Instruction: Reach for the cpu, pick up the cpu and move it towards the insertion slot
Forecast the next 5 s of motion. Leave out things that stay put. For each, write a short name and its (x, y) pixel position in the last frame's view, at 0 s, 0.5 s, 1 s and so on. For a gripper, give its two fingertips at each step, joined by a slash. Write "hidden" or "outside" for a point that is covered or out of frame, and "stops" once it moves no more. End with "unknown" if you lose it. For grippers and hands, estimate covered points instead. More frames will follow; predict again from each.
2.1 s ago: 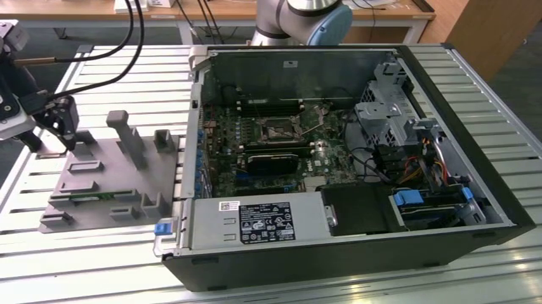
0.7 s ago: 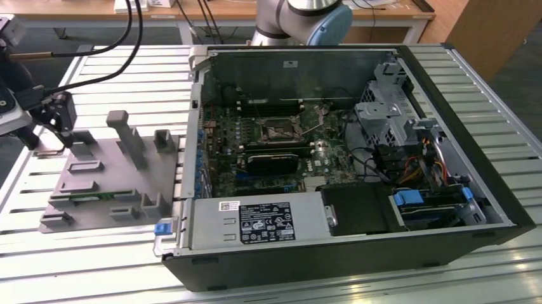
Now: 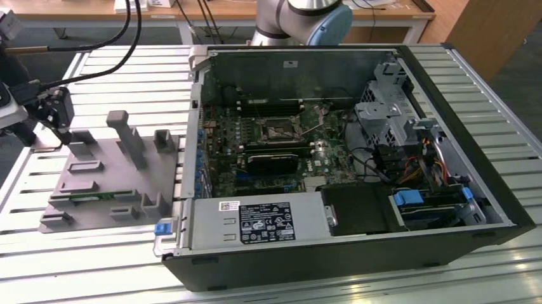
silver square CPU: (46, 139) (44, 137) (42, 135) (41, 133) (39, 131) (36, 128) (33, 125) (30, 123) (28, 121) (27, 120) (25, 118)
gripper: (67, 141)/(37, 142) (65, 138)/(35, 140) (64, 137)/(33, 139) (62, 135)/(31, 137) (59, 132)/(28, 133) (57, 129)/(25, 130) (54, 126)/(22, 127) (53, 123)/(20, 125) (51, 121)/(18, 123) (49, 119)/(16, 121) (48, 118)/(15, 120)

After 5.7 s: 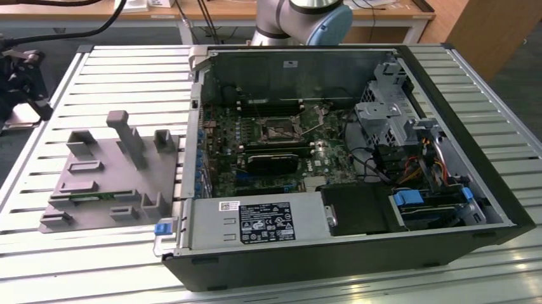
silver square CPU: (23, 116) (21, 114) (20, 113) (19, 111) (18, 109) (16, 107) (13, 104) (9, 98) (4, 92) (1, 87) (0, 82)
gripper: (47, 116)/(13, 118) (45, 115)/(12, 116) (44, 113)/(11, 115) (43, 112)/(9, 114) (42, 110)/(8, 112) (40, 109)/(6, 110) (38, 106)/(3, 107) (34, 101)/outside (29, 95)/outside (23, 87)/outside (21, 83)/outside

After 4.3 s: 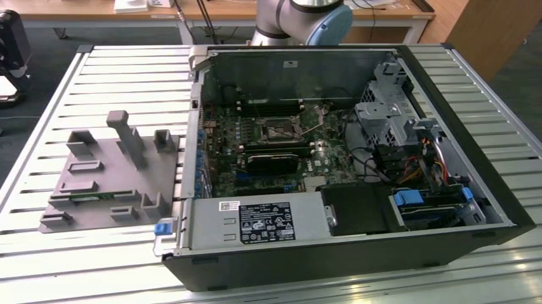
silver square CPU: (1, 89) (0, 84) (3, 82) (8, 81) (13, 81) (18, 81) (23, 81) (29, 81) (34, 81) (40, 80) (45, 80)
gripper: (25, 90)/outside (20, 83)/outside (25, 83)/outside (32, 83)/outside (38, 83)/(1, 84) (44, 83)/(6, 84) (48, 82)/(11, 84) (54, 82)/(17, 84) (59, 82)/(22, 83) (64, 82)/(27, 83) (69, 82)/(32, 83)

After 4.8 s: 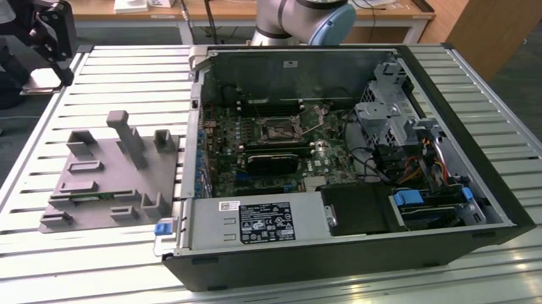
silver square CPU: (43, 80) (49, 80) (55, 80) (60, 80) (66, 80) (71, 80) (76, 80) (81, 80) (86, 80) (91, 79) (96, 79)
gripper: (67, 82)/(30, 83) (72, 82)/(35, 83) (78, 82)/(41, 83) (85, 81)/(49, 83) (90, 81)/(54, 83) (95, 81)/(59, 82) (100, 81)/(64, 82) (104, 81)/(69, 82) (109, 81)/(73, 82) (114, 81)/(78, 82) (119, 81)/(83, 82)

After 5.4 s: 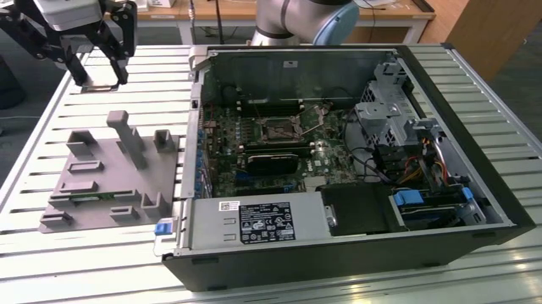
silver square CPU: (100, 79) (105, 79) (111, 79) (116, 79) (121, 79) (127, 79) (132, 79) (138, 79) (143, 78) (149, 78) (157, 77)
gripper: (122, 80)/(87, 82) (127, 80)/(92, 82) (132, 80)/(97, 81) (138, 80)/(103, 81) (143, 80)/(108, 81) (148, 80)/(113, 81) (153, 80)/(118, 81) (158, 79)/(124, 81) (163, 79)/(129, 81) (169, 79)/(135, 80) (176, 79)/(142, 80)

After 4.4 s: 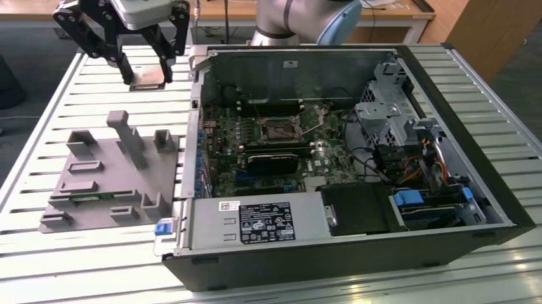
silver square CPU: (147, 78) (155, 77) (163, 76) (171, 76) (182, 75) (192, 73) (203, 71) (215, 68) (226, 66) (236, 63) (244, 60)
gripper: (168, 79)/(134, 80) (175, 79)/(141, 80) (182, 79)/(149, 80) (190, 78)/(157, 79) (200, 77)/(167, 78) (210, 75)/(178, 76) (221, 73)/(189, 74) (232, 71)/(201, 72) (242, 68)/(212, 69) (252, 66)/(222, 67) (259, 62)/(229, 63)

